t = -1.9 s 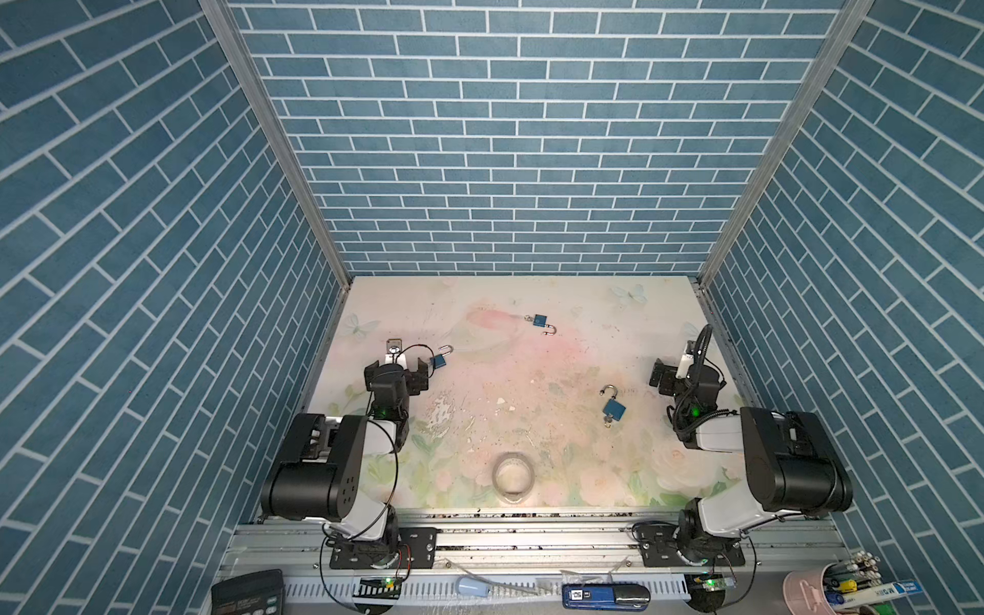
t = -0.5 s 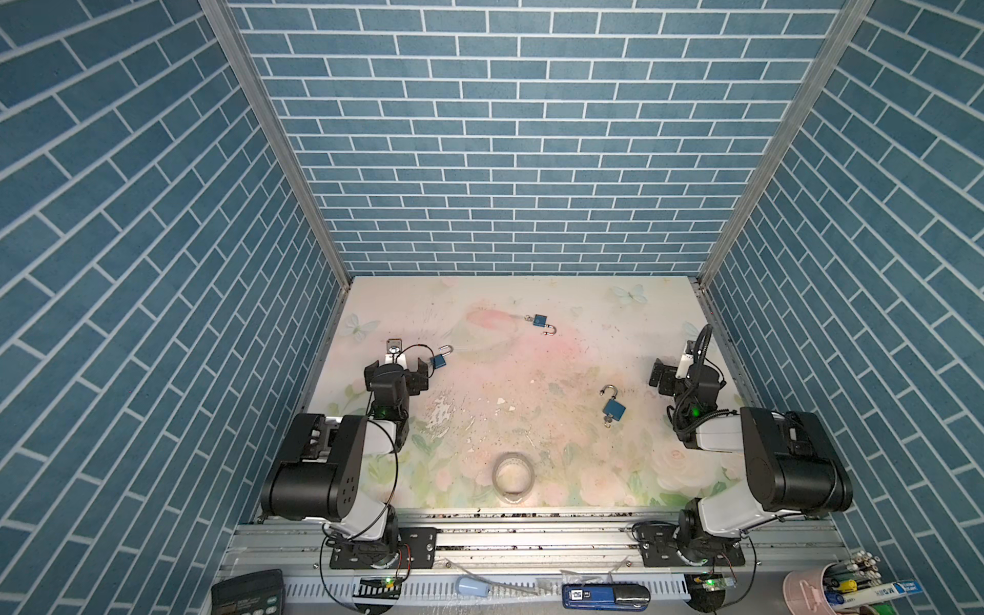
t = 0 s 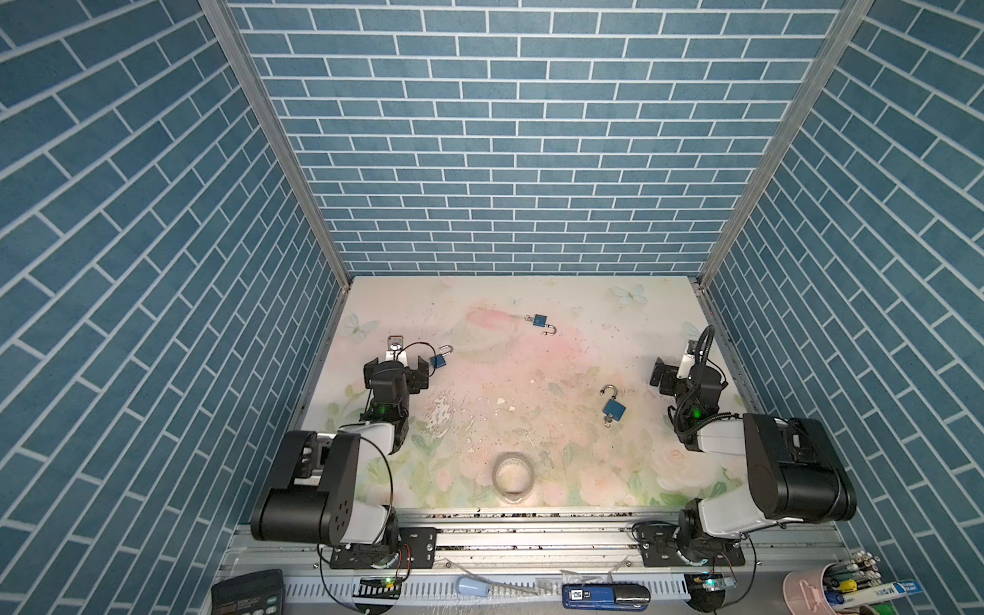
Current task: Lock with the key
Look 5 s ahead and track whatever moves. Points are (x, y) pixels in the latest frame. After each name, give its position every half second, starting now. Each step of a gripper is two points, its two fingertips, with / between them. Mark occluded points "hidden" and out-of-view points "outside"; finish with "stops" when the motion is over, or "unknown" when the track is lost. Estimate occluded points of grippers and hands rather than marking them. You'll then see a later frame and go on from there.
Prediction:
robot's left gripper: (380, 360)/(419, 359) (374, 341)/(414, 336) (396, 359)/(436, 357) (421, 354)/(454, 363) (430, 360)/(456, 372) (431, 357)/(454, 368) (430, 356)/(450, 366) stops
robot's right gripper: (659, 360)/(696, 366) (670, 338)/(711, 346) (654, 352)/(691, 366) (631, 364)/(667, 374) stops

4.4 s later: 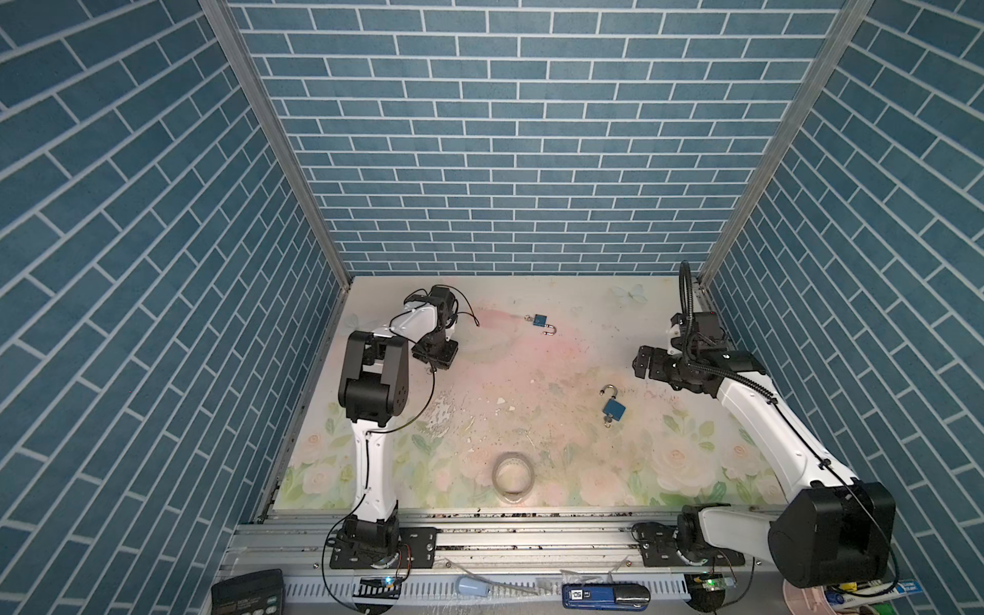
blue padlock with key: (440, 360) (440, 360) (440, 360) (440, 360) (443, 359) (462, 358) (485, 364) (500, 377) stops
robot's left gripper: (428, 362)/(446, 369) (429, 359)/(446, 365) (432, 359)/(447, 364) (435, 357)/(449, 362) (437, 358)/(449, 361) (458, 361)/(470, 361) (481, 350)/(493, 347) (489, 348)/(497, 344) (480, 359)/(497, 354) (490, 367)/(514, 371) (490, 373)/(513, 382)
robot's right gripper: (634, 364)/(672, 373) (634, 364)/(672, 373) (635, 367)/(673, 376) (636, 367)/(674, 376) (633, 370)/(670, 379) (614, 365)/(644, 378) (562, 365)/(587, 371) (531, 364)/(554, 365) (532, 360)/(558, 362) (550, 363)/(578, 367) (561, 370)/(589, 374)

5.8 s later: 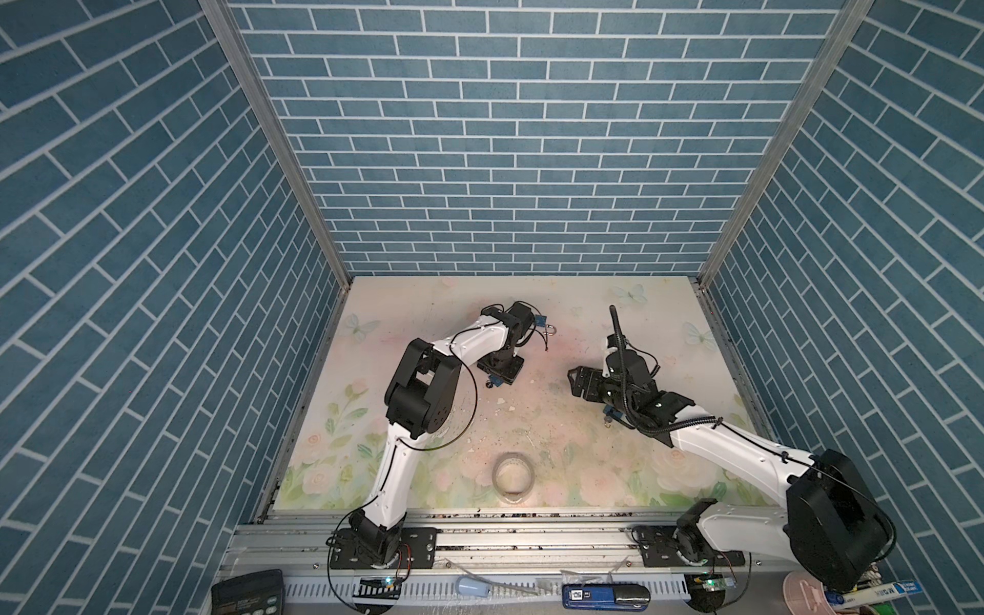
blue padlock with key: (500, 377) (498, 378) (500, 380) (515, 355) (522, 356) (527, 354) stops
robot's left gripper: (491, 373)/(507, 382) (494, 375)/(505, 382) (495, 377)/(508, 381) (511, 353)/(524, 352) (518, 355)/(531, 350) stops
robot's right gripper: (570, 372)/(599, 377) (572, 372)/(601, 377) (571, 374)/(599, 379) (555, 369)/(580, 374) (539, 366)/(557, 368) (534, 362)/(549, 363) (531, 360)/(545, 361) (530, 361)/(544, 362) (528, 358)/(541, 359) stops

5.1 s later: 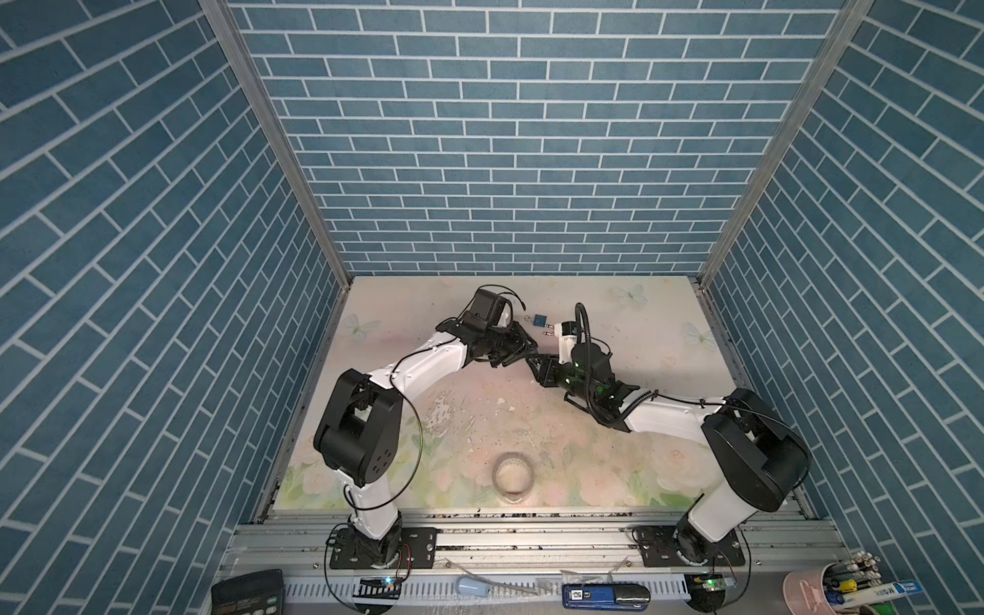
robot's right gripper: (527, 357)/(537, 357) (527, 353)/(534, 353) (528, 353)/(532, 353) (530, 355)/(534, 354) (550, 355)/(553, 354) (550, 360)/(553, 359) (549, 360)/(551, 358) (549, 361)/(551, 360) (550, 358)/(552, 357) stops

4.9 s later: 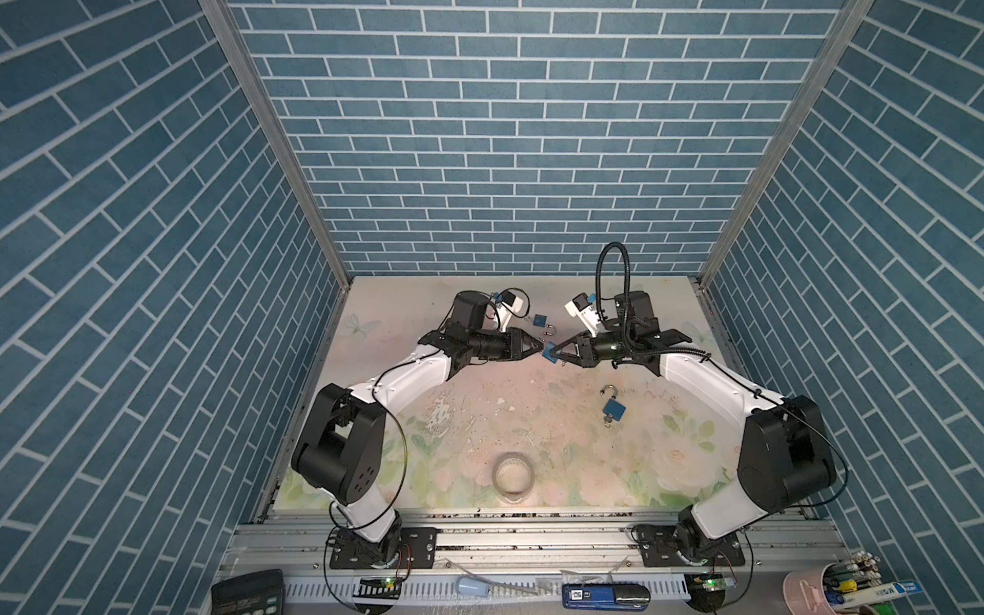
robot's left gripper: (537, 348)/(543, 347) (536, 344)/(542, 343) (532, 341)/(538, 341) (533, 343)/(539, 342) (534, 343)/(539, 342) (537, 342)/(539, 342) (538, 340)/(539, 340) (538, 338)/(540, 337) (537, 335)/(538, 335) (536, 332)/(537, 331) (534, 328)/(535, 327)
robot's right gripper: (551, 353)/(553, 351) (551, 354)/(553, 353) (552, 355)/(553, 353) (552, 355)/(553, 354) (552, 353)/(553, 352) (552, 353)/(554, 352) (552, 353)/(554, 351) (552, 350)/(557, 347) (560, 353)/(567, 351) (570, 357)/(577, 358) (556, 349)/(563, 349)

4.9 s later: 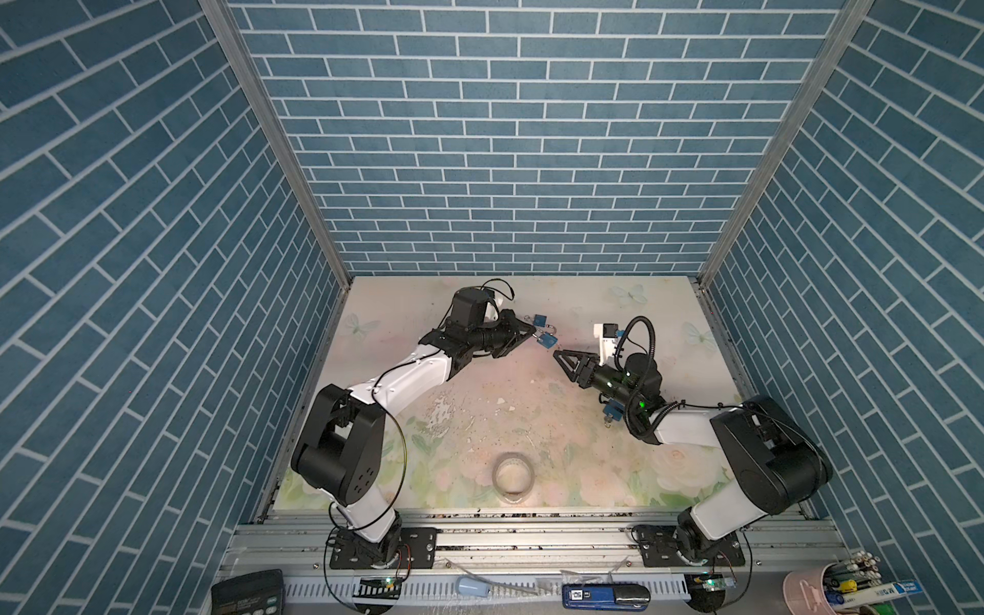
blue padlock with key: (546, 338) (549, 326) (555, 321) (557, 319) (557, 318) stops
robot's left gripper: (534, 331)/(535, 329) (537, 318)/(538, 316) (541, 314)/(542, 313) (542, 312)/(543, 310) stops
robot's right gripper: (556, 352)/(563, 352) (550, 351)/(557, 351) (548, 337)/(555, 336) (553, 331)/(560, 329) (554, 328)/(560, 326) (557, 325)/(563, 323) (561, 317)/(567, 315) (560, 318)/(566, 315) (560, 316)/(566, 314) stops

